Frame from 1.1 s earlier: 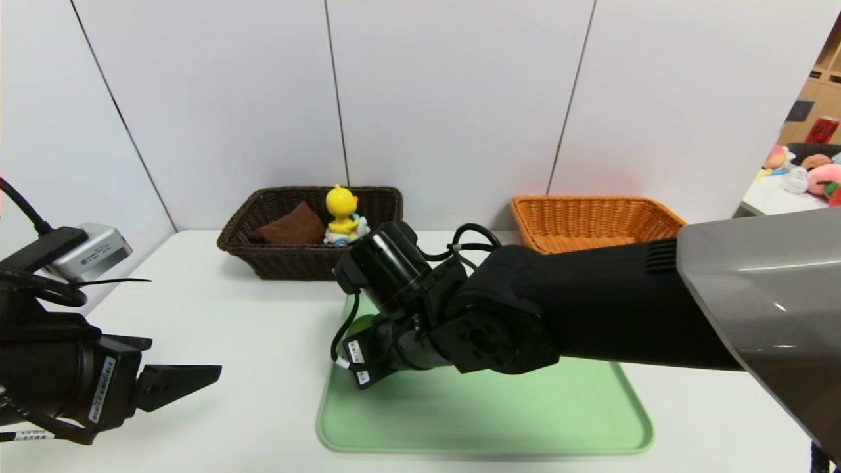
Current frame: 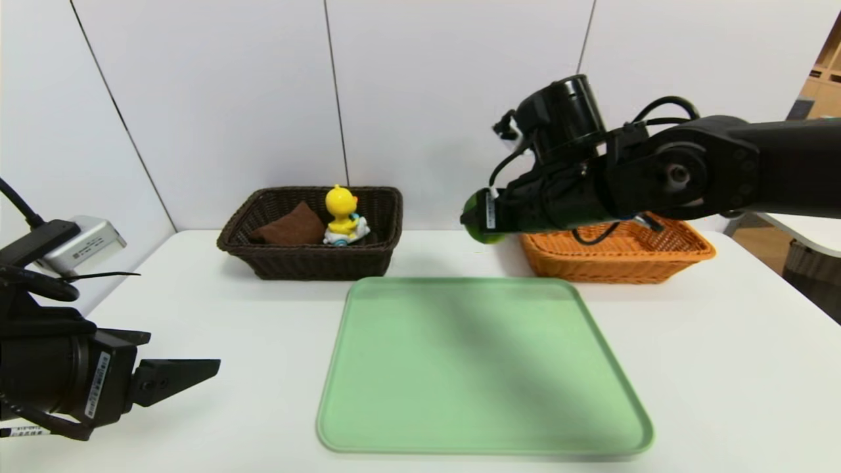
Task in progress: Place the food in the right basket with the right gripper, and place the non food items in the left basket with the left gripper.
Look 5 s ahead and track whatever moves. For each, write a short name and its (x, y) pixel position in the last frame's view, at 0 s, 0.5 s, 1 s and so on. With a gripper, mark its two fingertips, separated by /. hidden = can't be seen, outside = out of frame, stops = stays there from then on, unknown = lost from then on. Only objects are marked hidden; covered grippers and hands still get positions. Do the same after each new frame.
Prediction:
green lime: (485, 217) (525, 223) (565, 229) (598, 234) (602, 235) stops
robot's left gripper: (148, 339)/(216, 362) (151, 337)/(218, 359) (151, 339)/(219, 361) (152, 339)/(219, 361) (151, 334)/(218, 356) (139, 314)/(208, 337) (105, 320)/(177, 348) (55, 353)/(129, 392) outside outside outside
robot's right gripper: (470, 214)/(505, 213) (553, 194)/(586, 196) (593, 212)/(625, 213) (585, 227)/(625, 228) (583, 222)/(631, 224) (606, 192)/(666, 195) (653, 220)/(729, 222) (774, 274)/outside outside (329, 141)/outside outside

